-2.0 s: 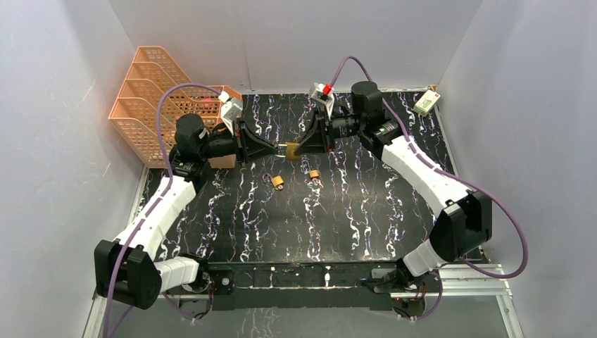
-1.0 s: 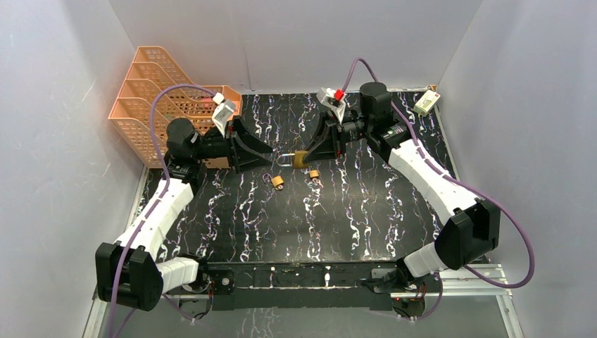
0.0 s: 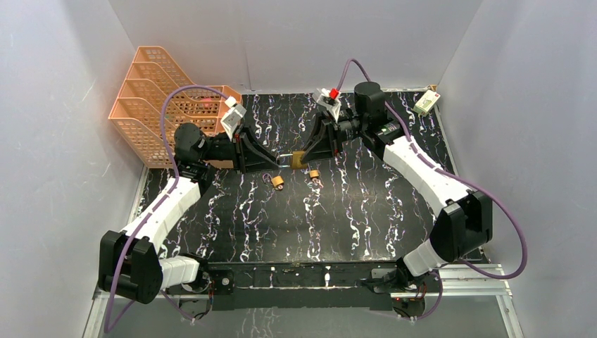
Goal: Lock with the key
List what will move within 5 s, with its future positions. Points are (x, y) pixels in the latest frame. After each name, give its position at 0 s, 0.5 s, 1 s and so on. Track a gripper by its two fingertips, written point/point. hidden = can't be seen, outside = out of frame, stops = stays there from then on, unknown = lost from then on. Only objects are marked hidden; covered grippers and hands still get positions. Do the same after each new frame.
large brass padlock: (293, 160) (293, 160) (294, 161) (294, 160) (293, 161) (292, 163) (290, 165) (290, 165) (290, 158) (294, 145) (287, 140)
robot's left gripper: (280, 162)/(279, 166) (280, 164)/(280, 165) (285, 164)/(285, 166) (286, 164)/(286, 165) (286, 165)/(285, 166) (285, 168)/(284, 169) (284, 171)/(284, 172) (285, 171)/(284, 172) (287, 162)/(287, 163) (284, 146)/(284, 147) (275, 144)/(276, 145)
robot's right gripper: (299, 159)/(298, 157) (298, 160)/(297, 157) (298, 159)/(297, 157) (298, 157)/(296, 155) (295, 160)/(294, 158) (293, 162)/(291, 160) (292, 164)/(290, 162) (292, 164)/(290, 162) (280, 169)/(274, 158) (320, 138)/(320, 118) (327, 143)/(327, 124)

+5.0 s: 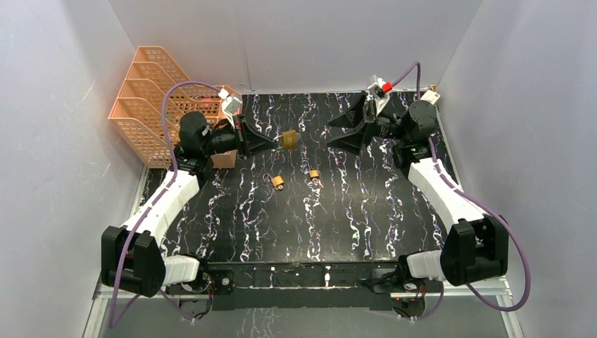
large brass padlock: (287, 140) (286, 143) (285, 143) (285, 143) (285, 144) (279, 144) (273, 137) (271, 130) (286, 123) (320, 120) (323, 137)
small silver key: (300, 136) (301, 140) (301, 141) (301, 142) (300, 142) (320, 140) (335, 132) (342, 132) hidden hidden hidden
robot's left gripper: (277, 143)/(278, 144) (275, 146)/(275, 147) (275, 145)/(275, 146) (274, 145)/(274, 146) (274, 145)/(274, 146) (266, 145)/(267, 146) (262, 137)/(262, 138) (272, 133)/(273, 133) (292, 125)/(293, 125) (321, 120)/(323, 120) (325, 137)/(327, 137)
robot's right gripper: (326, 142)/(327, 123) (326, 145)/(324, 128) (308, 153)/(305, 142) (303, 147)/(300, 139) (298, 143)/(298, 143) (331, 139)/(331, 139) (340, 132)/(340, 132) (349, 133)/(349, 133) (365, 135)/(365, 135) (369, 135)/(369, 135) (360, 149)/(360, 149)

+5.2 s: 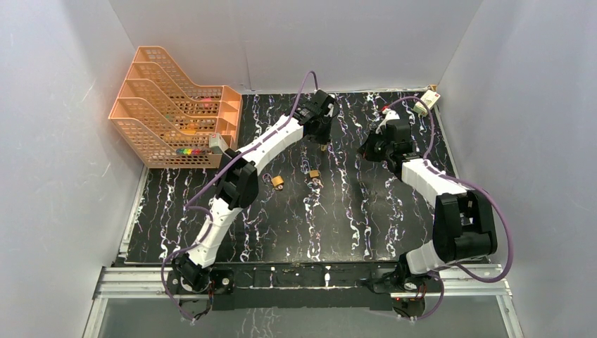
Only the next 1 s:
robot's right gripper: (359, 150)/(359, 150) (351, 157)/(351, 157) (346, 151)/(346, 151)

